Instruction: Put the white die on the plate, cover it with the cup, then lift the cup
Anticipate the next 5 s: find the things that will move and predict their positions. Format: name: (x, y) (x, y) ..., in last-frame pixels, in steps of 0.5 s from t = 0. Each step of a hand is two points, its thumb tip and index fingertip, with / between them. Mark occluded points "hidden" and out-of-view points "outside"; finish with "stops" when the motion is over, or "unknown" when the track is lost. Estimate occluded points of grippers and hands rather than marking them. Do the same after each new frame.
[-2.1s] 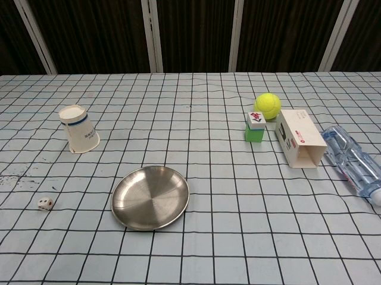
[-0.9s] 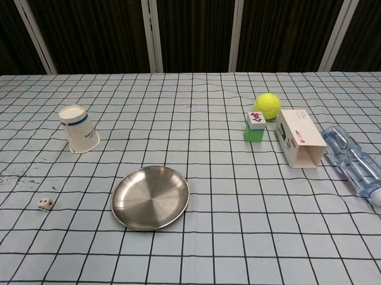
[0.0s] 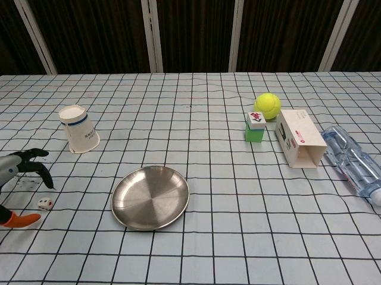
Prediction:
white die: (45, 204) (45, 204) (45, 204) (45, 204) (42, 205) (53, 195) (90, 168) (146, 191) (162, 199) stops
silver robot hand with orange thumb: (39, 217)/(51, 187) (45, 211)/(54, 191) (44, 211)/(52, 195) (46, 214)/(53, 199) (45, 213)/(50, 201) (56, 202)/(60, 190) (93, 175)/(98, 163) (149, 199)/(153, 187) (155, 214)/(176, 163) (104, 142)/(129, 81) (71, 119)/(93, 71)

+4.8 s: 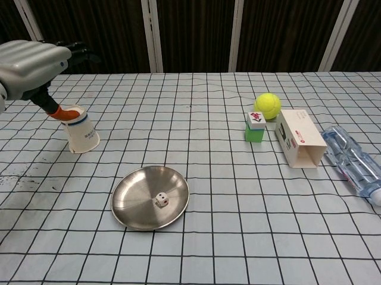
white paper cup with blue stripe: (79, 129) (79, 129) (79, 129) (79, 129) (79, 129) (78, 130) (78, 131) (75, 132) (73, 135) (75, 129) (100, 124)
silver robot hand with orange thumb: (78, 114)/(99, 60) (61, 127)/(84, 87) (54, 129)/(80, 101) (64, 127)/(87, 101) (75, 133)/(97, 108) (75, 129)/(95, 104) (70, 130)/(92, 105) (64, 129)/(85, 107) (63, 130)/(81, 112) (64, 124)/(79, 108) (86, 117)/(105, 99)

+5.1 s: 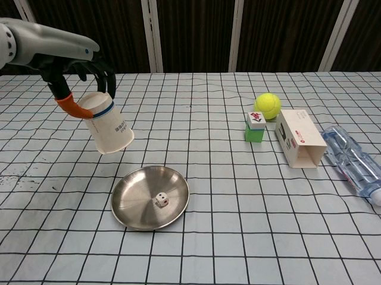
white paper cup with blue stripe: (107, 123) (144, 159) (152, 174) (160, 184) (154, 184) (152, 183) (152, 183) (150, 182) (150, 179) (147, 167) (154, 185)
silver robot hand with orange thumb: (92, 115)/(112, 97) (130, 150)/(153, 131) (141, 168)/(162, 149) (150, 179)/(171, 159) (141, 178)/(170, 154) (139, 177)/(172, 151) (141, 180)/(170, 159) (138, 179)/(163, 162) (138, 176)/(162, 158) (136, 165)/(159, 147) (143, 183)/(168, 164)

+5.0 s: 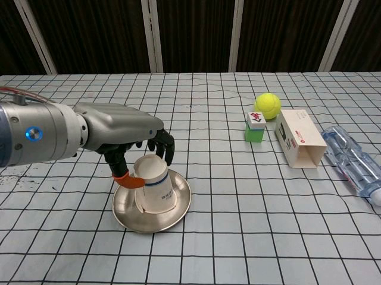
white paper cup with blue stripe: (154, 185) (155, 203) (143, 177) (146, 164) (153, 171) (148, 191) (139, 180) (142, 155) (146, 154) (76, 102) (49, 123)
round steel plate: (152, 200) (153, 207) (143, 197) (138, 190) (140, 190) (147, 197) (143, 196) (137, 186) stops
silver robot hand with orange thumb: (143, 183)/(168, 164) (142, 198)/(170, 179) (131, 174)/(157, 158) (134, 165)/(159, 148) (144, 175)/(168, 155) (136, 190)/(163, 172) (126, 177)/(151, 159) (130, 157)/(154, 140) (130, 148)/(151, 128) (58, 94)/(78, 76) (35, 116)/(54, 101)

